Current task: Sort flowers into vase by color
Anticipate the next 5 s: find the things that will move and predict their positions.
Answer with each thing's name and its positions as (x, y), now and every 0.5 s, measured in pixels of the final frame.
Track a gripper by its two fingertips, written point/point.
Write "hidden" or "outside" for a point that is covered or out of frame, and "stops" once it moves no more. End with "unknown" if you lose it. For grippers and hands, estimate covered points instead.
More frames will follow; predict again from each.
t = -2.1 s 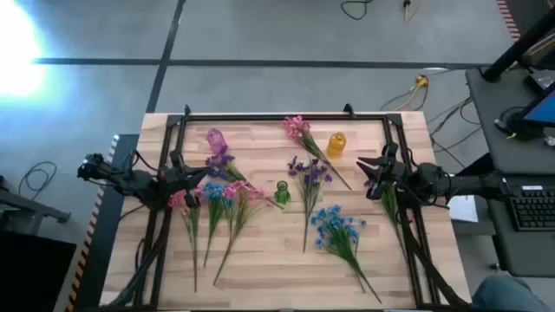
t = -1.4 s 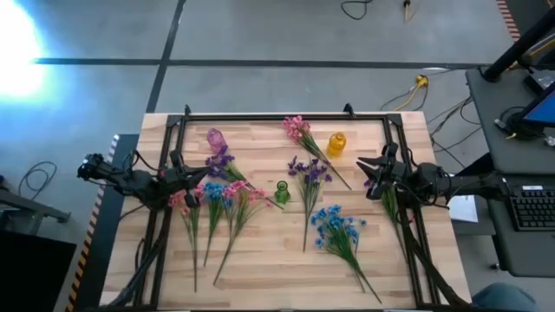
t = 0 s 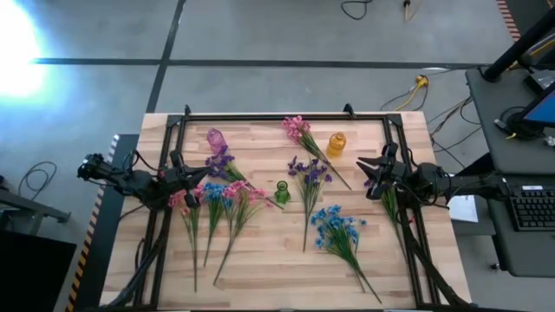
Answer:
robot's left gripper: (211, 169)/(211, 169) (211, 169)/(211, 169) (210, 167)/(210, 167) (210, 178)/(210, 178) (223, 183)/(223, 183) (235, 188)/(235, 188) (243, 193)/(243, 193) (244, 201)/(244, 201) (247, 206)/(247, 206) (249, 213)/(249, 213) (248, 213)/(248, 213)
robot's right gripper: (351, 165)/(352, 162) (351, 165)/(352, 162) (351, 165)/(352, 162) (351, 165)/(352, 162) (357, 173)/(356, 171) (345, 175)/(345, 173) (349, 196)/(349, 195) (373, 230)/(373, 229) (371, 243)/(376, 237) (362, 262)/(371, 249) (358, 260)/(367, 247)

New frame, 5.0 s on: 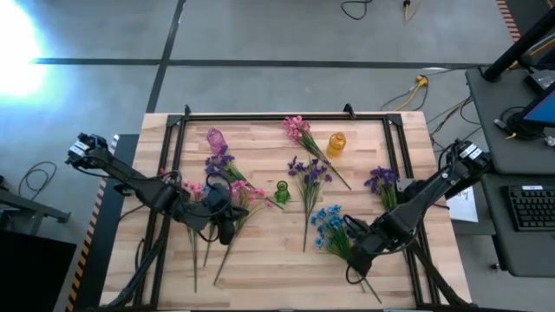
blue flower bunch: (343, 242) (343, 242) (343, 242) (343, 242) (342, 240) (341, 239) (338, 238) (335, 237) (331, 237) stops
robot's left gripper: (248, 213)/(248, 213) (243, 235)/(243, 235) (245, 230)/(245, 230) (249, 218)/(249, 218) stops
robot's right gripper: (358, 260)/(367, 247) (350, 253)/(357, 239) (350, 253)/(357, 239) (346, 254)/(355, 241) (344, 249)/(352, 238) (338, 243)/(344, 235) (340, 241)/(341, 241) (343, 245)/(343, 245) (337, 246)/(341, 238) (349, 266)/(354, 254) (351, 268)/(355, 258)

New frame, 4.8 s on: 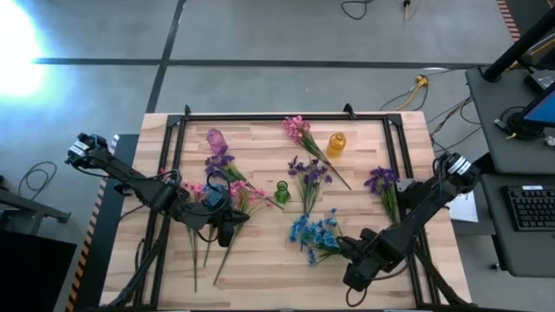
blue flower bunch: (329, 239) (329, 239) (329, 239) (328, 231) (339, 185) (309, 161) (324, 149) (339, 144) (341, 144) (340, 145) (329, 147)
robot's left gripper: (249, 218)/(249, 218) (249, 218)/(249, 218) (249, 218)/(249, 218) (249, 218)/(249, 218) (254, 218)/(254, 218) (254, 195)/(254, 195) (255, 197)/(255, 197) (265, 216)/(265, 216) (272, 224)/(272, 224) (280, 221)/(280, 221) (267, 219)/(267, 219)
robot's right gripper: (350, 269)/(354, 258) (351, 267)/(355, 259) (353, 263)/(354, 263) (359, 255)/(359, 255) (344, 211)/(344, 211) (316, 188)/(316, 188) (306, 170)/(306, 170) (310, 165)/(310, 164) (315, 167)/(315, 167) stops

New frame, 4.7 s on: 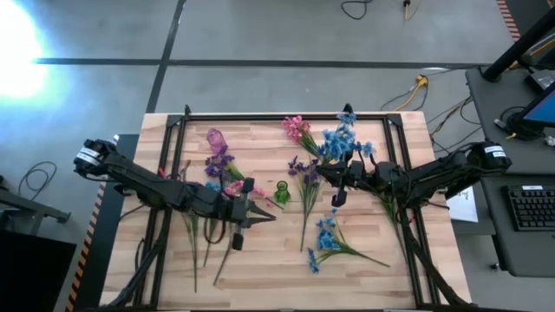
blue flower bunch: (340, 146) (322, 149) (305, 152) (294, 153) (292, 152) (292, 152) (291, 154) (290, 154) (291, 146) (285, 148) (284, 150)
robot's left gripper: (274, 219)/(274, 219) (263, 216)/(263, 216) (249, 195)/(249, 195) (246, 186)/(246, 186) (249, 186)/(249, 186) (249, 186)/(249, 186) (249, 185)/(249, 185) (250, 186)/(250, 186) (244, 186)/(244, 186) (234, 179)/(234, 179) (236, 178)/(236, 178)
robot's right gripper: (315, 167)/(315, 167) (315, 164)/(316, 164) (288, 170)/(288, 170) (283, 172)/(283, 172) (283, 173)/(283, 172) (283, 173)/(283, 172) (282, 172)/(282, 172) (281, 174)/(281, 174) (283, 167)/(283, 167) (281, 172)/(281, 172) (281, 176)/(281, 176)

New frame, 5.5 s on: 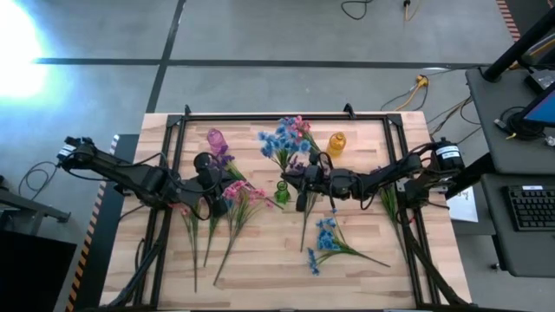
blue flower bunch: (283, 152) (278, 160) (277, 159) (276, 163) (274, 169) stops
robot's left gripper: (237, 179)/(237, 179) (237, 179)/(237, 179) (237, 180)/(237, 180) (236, 181)/(236, 181) (238, 185)/(238, 185) (236, 185)/(236, 185) (220, 208)/(220, 208) (214, 216)/(214, 216) (209, 221)/(215, 225) (207, 221)/(216, 226) (202, 227)/(210, 232)
robot's right gripper: (280, 175)/(280, 175) (278, 179)/(278, 179) (278, 179)/(278, 179) (278, 179)/(278, 179) (277, 182)/(278, 179) (282, 190)/(284, 179) (293, 189)/(297, 176) stops

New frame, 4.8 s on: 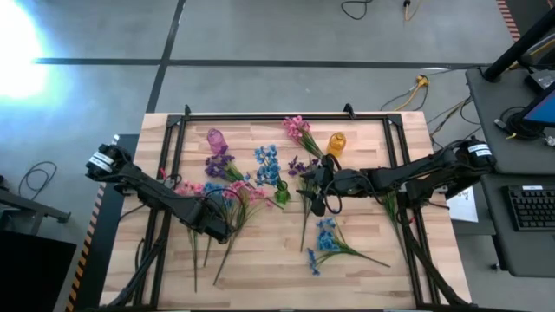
pink flower bunch: (188, 218) (188, 218) (188, 218) (189, 217) (190, 216) (193, 216) (193, 215) (208, 208) (215, 208) (234, 224) (248, 236)
robot's left gripper: (207, 223)/(216, 228) (194, 230)/(204, 236) (188, 234)/(198, 238) (188, 232)/(198, 235) (193, 231)/(198, 233) (196, 232)/(196, 233) (185, 232)/(185, 232) (193, 216)/(193, 216) (197, 219)/(197, 219) (207, 221)/(207, 221) (231, 246)/(231, 246)
robot's right gripper: (296, 190)/(299, 176) (296, 190)/(299, 176) (296, 190)/(299, 176) (296, 190)/(299, 176) (296, 190)/(299, 176) (296, 189)/(299, 176) (296, 190)/(299, 176) (296, 189)/(299, 176) (296, 189)/(299, 176) (296, 190)/(299, 176) (297, 203)/(297, 189)

